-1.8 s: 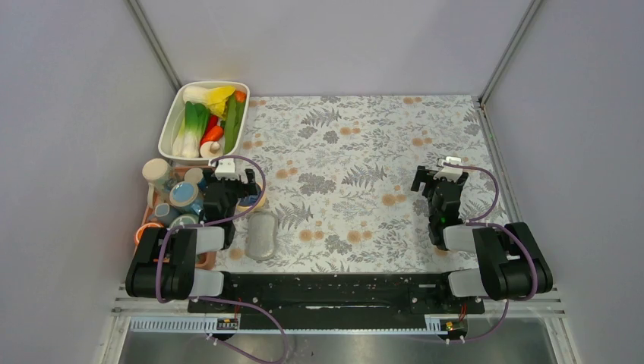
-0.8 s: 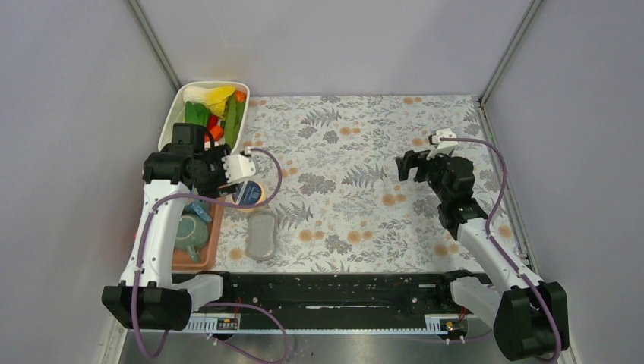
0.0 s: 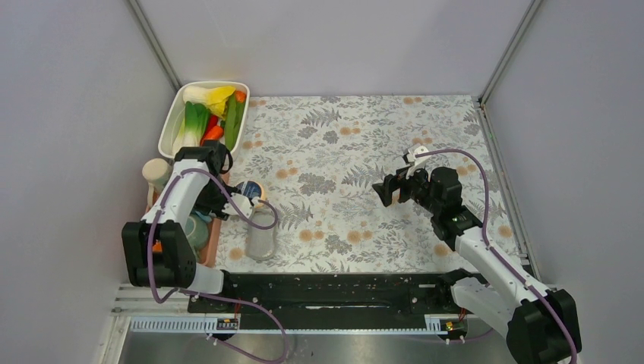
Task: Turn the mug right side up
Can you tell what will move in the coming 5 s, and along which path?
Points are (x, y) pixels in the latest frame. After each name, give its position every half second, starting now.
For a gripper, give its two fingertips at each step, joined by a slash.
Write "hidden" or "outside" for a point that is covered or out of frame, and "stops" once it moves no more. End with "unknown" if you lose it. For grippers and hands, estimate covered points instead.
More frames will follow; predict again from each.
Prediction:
light blue mug with yellow interior: (187, 198) (187, 198) hidden hidden hidden (187, 197) (188, 193) (199, 196) (205, 194) (209, 190) (222, 190)
robot's left gripper: (213, 203)/(206, 215) (212, 192)/(207, 203) (205, 204)/(199, 220) (200, 207)/(194, 220) (204, 199)/(200, 209) (204, 194)/(200, 207) (203, 201)/(201, 205) (210, 193)/(210, 197) (212, 182)/(214, 186) (212, 176)/(215, 180) (223, 176)/(227, 179)
robot's right gripper: (373, 185)/(396, 171) (374, 184)/(395, 170) (372, 186)/(394, 171) (369, 191)/(389, 176) (368, 190)/(387, 174) (368, 190)/(387, 173) (367, 190)/(386, 174) (365, 188)/(383, 173) (346, 186)/(363, 174) (328, 187)/(344, 175) (315, 189)/(330, 176)

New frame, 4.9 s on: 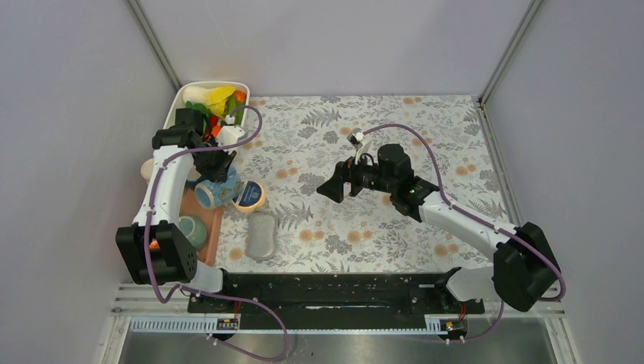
light blue mug with yellow interior: (218, 190) (248, 187) (280, 182) (305, 179) (339, 178) (417, 174) (457, 189) (485, 198) (487, 195) (488, 193) hidden
robot's left gripper: (222, 176)/(225, 179) (242, 172)/(245, 175) (281, 165)/(283, 169) (307, 168)/(309, 172) (308, 155)/(315, 168) (273, 143)/(289, 163) (262, 156)/(277, 178) (261, 160)/(274, 182) (231, 165)/(240, 187) (195, 164)/(203, 184) (211, 168)/(206, 189)
robot's right gripper: (317, 189)/(333, 177) (305, 188)/(319, 175) (312, 194)/(325, 180) (319, 194)/(328, 179) (327, 185)/(327, 185) (430, 180)/(431, 180) (484, 193)/(485, 194) (477, 188)/(480, 189) (467, 176)/(488, 186) (427, 160)/(452, 161) (406, 167)/(428, 161)

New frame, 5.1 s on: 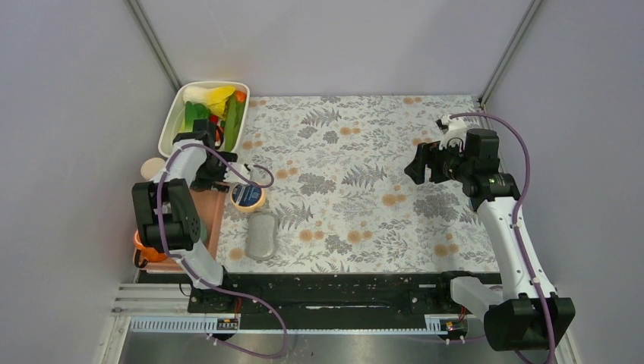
small dark blue mug: hidden hidden (201, 183) (208, 182) (215, 178) (238, 168) (265, 158) (288, 146) (326, 153) (328, 158) (328, 158)
robot's left gripper: (214, 168)/(208, 188) (214, 174)/(211, 183) (215, 179)/(214, 181) (223, 174)/(224, 176) (224, 163)/(225, 165) (241, 151)/(243, 152) (266, 139)/(267, 141) (244, 122)/(262, 134) (221, 138)/(242, 152) (220, 164)/(234, 183) (193, 173)/(205, 192)
robot's right gripper: (405, 169)/(427, 164) (404, 172)/(426, 166) (404, 172)/(425, 166) (370, 182)/(388, 176) (316, 195)/(330, 185) (281, 185)/(294, 174) (263, 169)/(270, 163) (280, 156)/(280, 156) (318, 155)/(318, 155) (319, 166)/(325, 162) (317, 160)/(331, 151)

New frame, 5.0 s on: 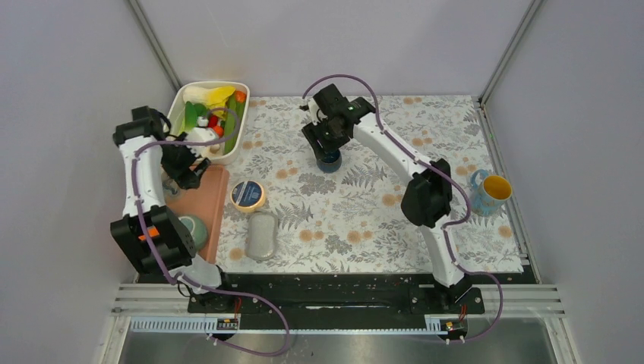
tall cream patterned mug: (162, 177) (162, 177) (162, 177) (166, 173) (175, 164) (209, 146) (229, 139) (238, 135) (245, 134) (287, 149) (366, 205)
robot's left gripper: (186, 170)/(199, 186) (143, 179)/(162, 185) (144, 187)/(157, 190) (155, 189)/(159, 190) (166, 180)/(170, 180) (200, 164)/(203, 164) (227, 157)/(229, 157) (230, 151)/(233, 151) (240, 154)/(243, 154) (242, 164)/(252, 169) (219, 163)/(237, 178)
robot's right gripper: (317, 159)/(331, 149) (318, 166)/(333, 156) (317, 167)/(331, 157) (317, 170)/(331, 160) (290, 173)/(304, 163) (255, 165)/(270, 158) (243, 153)/(256, 150) (256, 164)/(269, 164) (255, 146)/(262, 146) (277, 154)/(277, 154) (362, 203)/(363, 202)

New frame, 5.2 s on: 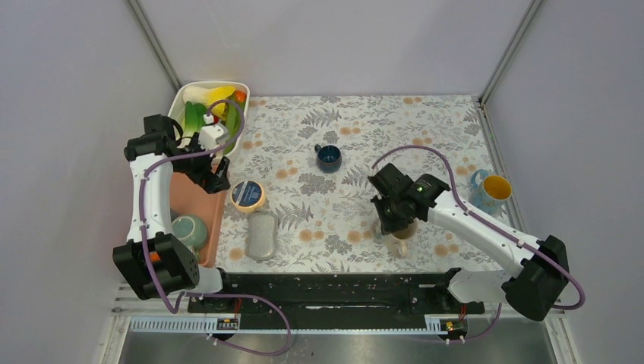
round green mug: (189, 232) (189, 232) (189, 232) hidden hidden hidden hidden hidden (217, 195) (250, 180) (273, 170)
robot's left gripper: (213, 169)/(230, 186) (202, 181)/(218, 200) (199, 213)/(201, 239) (202, 236)/(189, 261) (208, 208)/(200, 234) (213, 202)/(210, 229) (208, 217)/(197, 241) (208, 214)/(207, 218) (229, 180)/(230, 184) (255, 157)/(257, 160) (275, 144)/(277, 147)
robot's right gripper: (385, 231)/(385, 231) (385, 233)/(387, 232) (374, 233)/(388, 227) (364, 229)/(382, 219) (360, 228)/(377, 217) (357, 227)/(374, 217) (355, 229)/(371, 218) (353, 228)/(369, 217) (338, 213)/(354, 202) (305, 195)/(320, 186) (297, 187)/(309, 176)

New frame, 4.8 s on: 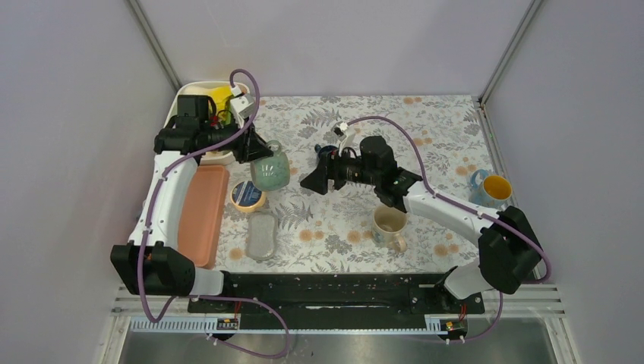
round green mug: (270, 171) (280, 168) (288, 168) hidden hidden hidden (295, 175) (293, 171) (292, 171) (284, 159) (266, 137)
robot's left gripper: (271, 148)/(273, 151) (281, 143)/(283, 146) (287, 144)/(289, 147) (277, 129)/(290, 149) (302, 170)/(313, 195) (301, 171)/(305, 179) (291, 172)/(291, 172) (284, 156)/(291, 163) (285, 160)/(291, 166) (274, 144)/(275, 144) (256, 125)/(261, 128)
robot's right gripper: (301, 183)/(314, 174) (289, 188)/(298, 174) (283, 186)/(284, 185) (320, 216)/(320, 215) (317, 209)/(316, 208) (307, 206)/(306, 204) (312, 204)/(310, 184) (316, 209)/(317, 189) (334, 212)/(340, 191) (347, 207)/(356, 188) (351, 208)/(361, 189)

